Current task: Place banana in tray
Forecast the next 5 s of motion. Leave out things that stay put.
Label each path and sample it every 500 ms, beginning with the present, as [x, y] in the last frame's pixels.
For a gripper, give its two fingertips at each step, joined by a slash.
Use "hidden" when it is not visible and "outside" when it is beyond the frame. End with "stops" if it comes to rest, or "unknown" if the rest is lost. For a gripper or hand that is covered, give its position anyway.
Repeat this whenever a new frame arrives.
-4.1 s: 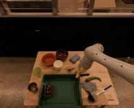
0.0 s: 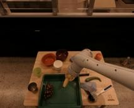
yellow banana: [67, 80] [67, 80] [66, 81] [65, 82] [65, 83] [65, 84] [65, 86] [64, 88] [64, 88] [65, 89] [66, 90]
robot's right gripper: [68, 78]/[67, 77] [67, 79]/[66, 78] [67, 79]/[65, 78] [66, 80]/[65, 79] [66, 80]/[64, 80] [65, 81]/[64, 80] [65, 84]/[64, 83] [64, 86]/[63, 85] [66, 87]/[62, 85] [70, 90]/[59, 82] [72, 90]/[59, 81]

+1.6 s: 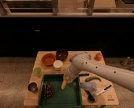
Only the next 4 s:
yellow banana: [65, 82] [65, 83] [65, 84] [65, 86] [64, 88] [64, 88] [65, 89] [66, 90] [67, 91]
robot's right gripper: [66, 80]/[65, 79] [65, 80]/[64, 80] [65, 81]/[64, 81] [65, 84]/[64, 84] [64, 86]/[63, 85] [67, 88]/[61, 85] [71, 90]/[59, 82] [72, 90]/[59, 81] [73, 88]/[60, 79]

